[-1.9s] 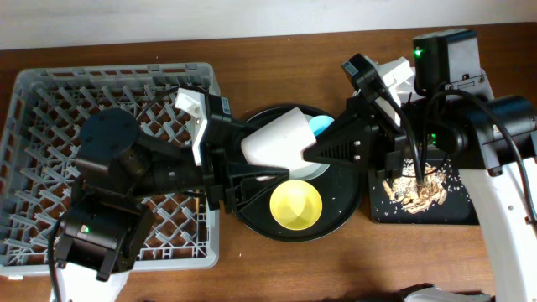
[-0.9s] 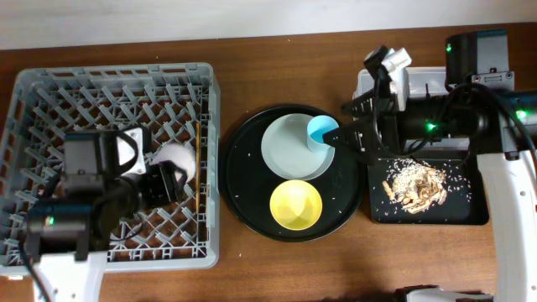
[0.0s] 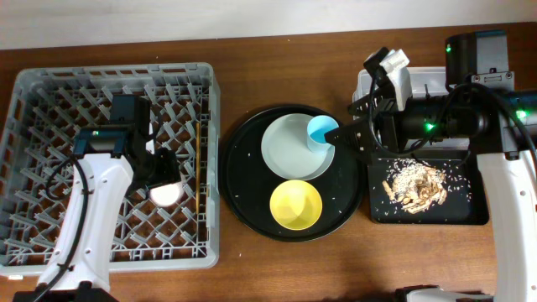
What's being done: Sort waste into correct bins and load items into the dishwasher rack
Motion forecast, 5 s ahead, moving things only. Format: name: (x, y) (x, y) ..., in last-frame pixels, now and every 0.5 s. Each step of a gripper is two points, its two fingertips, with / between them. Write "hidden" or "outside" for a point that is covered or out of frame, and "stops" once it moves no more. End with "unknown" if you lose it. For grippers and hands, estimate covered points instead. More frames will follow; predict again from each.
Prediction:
yellow bowl: (295, 205) (295, 205) (295, 205) (295, 205) (295, 205) (295, 205) (295, 204) (308, 190) (321, 176) (291, 173) (267, 177)
robot's left gripper: (140, 186)/(173, 177) (143, 181)/(183, 169) (146, 173)/(188, 160) (146, 173)/(188, 160) (146, 173)/(188, 160) (146, 173)/(188, 160) (146, 173)/(188, 160) (146, 173)/(188, 160) (146, 173)/(188, 160) (144, 175)/(185, 161) (187, 150)/(204, 168)
robot's right gripper: (327, 138)/(348, 111) (327, 138)/(348, 111) (327, 138)/(348, 111) (308, 170)/(310, 166) (263, 219)/(275, 211) (269, 225)/(286, 213) (275, 228)/(282, 223) (283, 228)/(283, 227) (305, 182)/(305, 182) (290, 181)/(291, 181) (277, 195)/(277, 195)

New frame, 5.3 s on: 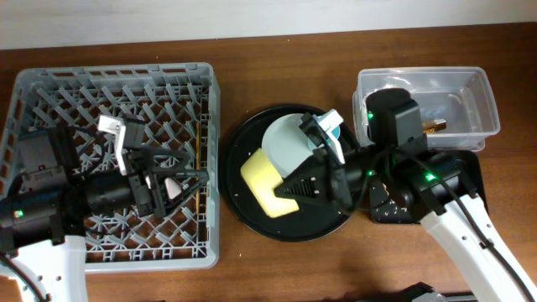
yellow bowl: (269, 183) (277, 126) (220, 104) (189, 108) (158, 112) (155, 116) stops
blue cup: (322, 133) (322, 133) (322, 133) (322, 133) (322, 133) hidden (322, 133) (323, 129) (325, 110) (310, 149) (290, 174)
robot's left gripper: (190, 156)/(205, 173) (101, 180)/(132, 163) (89, 201)/(123, 177) (88, 201)/(123, 177) (88, 201)/(123, 177) (88, 201)/(123, 177) (88, 201)/(123, 177) (88, 201)/(123, 177) (99, 197)/(132, 176) (229, 162)/(243, 199) (244, 165)/(243, 206)
robot's right gripper: (276, 192)/(276, 192) (268, 133)/(269, 132) (160, 64)/(160, 64) (140, 113)/(140, 112) (148, 106)/(150, 106) (207, 84)/(213, 89) (326, 122)/(340, 119) (313, 145)/(321, 142) (325, 122)/(325, 122) (329, 163)/(329, 162) (292, 203)/(292, 203)

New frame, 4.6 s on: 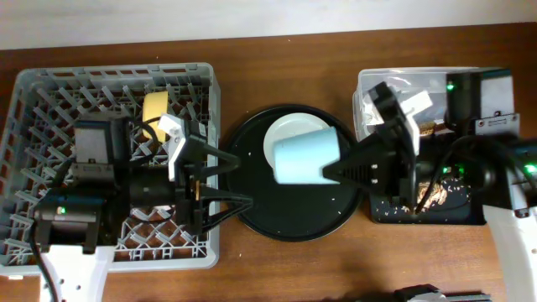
blue cup: (307, 157) (286, 178) (275, 185) (290, 166) (301, 157) (284, 175) (274, 184) (274, 180) (221, 199) (168, 218) (181, 211)
robot's left gripper: (239, 162)/(250, 200) (244, 166)/(242, 206) (249, 167)/(247, 209) (246, 160)/(252, 197) (253, 168)/(255, 210) (268, 181)/(273, 224) (270, 182)/(272, 208) (263, 180)/(269, 201) (257, 175)/(266, 194) (145, 218)/(173, 212) (164, 216)/(188, 211)
robot's right gripper: (325, 173)/(325, 173) (289, 199)/(289, 199) (282, 209)/(282, 209) (288, 188)/(288, 188) (296, 189)/(296, 188) (280, 207)/(280, 206) (281, 212)/(279, 206) (283, 133)/(288, 120) (276, 160)/(282, 154) (330, 170)/(362, 160) (334, 168)/(368, 159)

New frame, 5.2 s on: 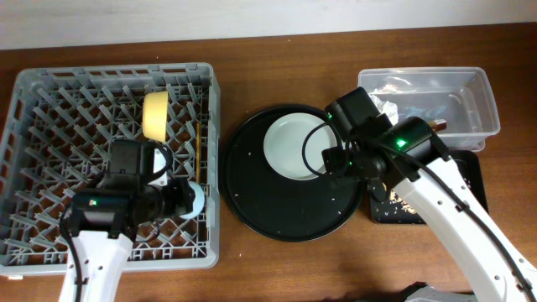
yellow bowl: (155, 116) (155, 116) (155, 116) (155, 116) (162, 117) (185, 122) stops
blue cup: (187, 200) (190, 171) stops
pale grey plate: (300, 146) (300, 146) (300, 146) (300, 146) (300, 146) (300, 146) (300, 146) (300, 146) (300, 146) (289, 147) (153, 95)
robot's left gripper: (166, 200)/(190, 195) (171, 172)/(194, 167) (162, 164)/(194, 157) (141, 114)/(172, 107) (148, 110)/(154, 108) (176, 94)/(184, 91) (247, 118)/(285, 123) (267, 151)/(285, 153) (258, 155)/(276, 157) (264, 158)/(264, 158) (108, 91)/(108, 91)

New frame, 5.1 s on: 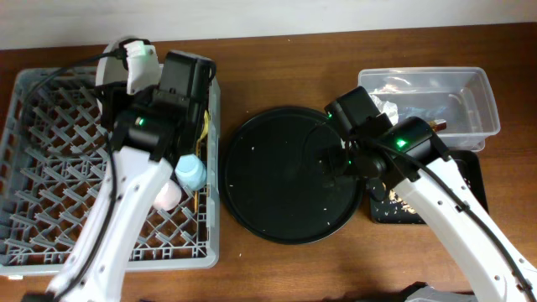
pale grey plate: (119, 82) (131, 109) (141, 130) (139, 133) (140, 133) stops
robot's left gripper: (98, 91)/(98, 91) (132, 101)/(132, 101) (135, 114)/(160, 119) (187, 130)/(206, 127) (209, 151)/(217, 150) (210, 156)/(210, 156) (209, 159)/(212, 159) (166, 138)/(210, 129) stops
robot's right gripper: (327, 167)/(373, 156) (327, 167)/(373, 156) (327, 167)/(373, 156) (327, 167)/(373, 156) (327, 167)/(373, 156) (327, 167)/(373, 156) (327, 167)/(373, 156) (327, 167)/(373, 156) (444, 138)/(508, 140) (384, 178)/(426, 180) (378, 180)/(421, 179)

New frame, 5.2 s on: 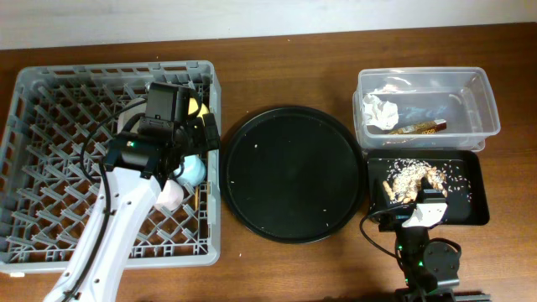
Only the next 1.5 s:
robot's left gripper: (165, 138)/(209, 129) (63, 217)/(114, 188) (97, 185)/(143, 181) (132, 197)/(175, 190)

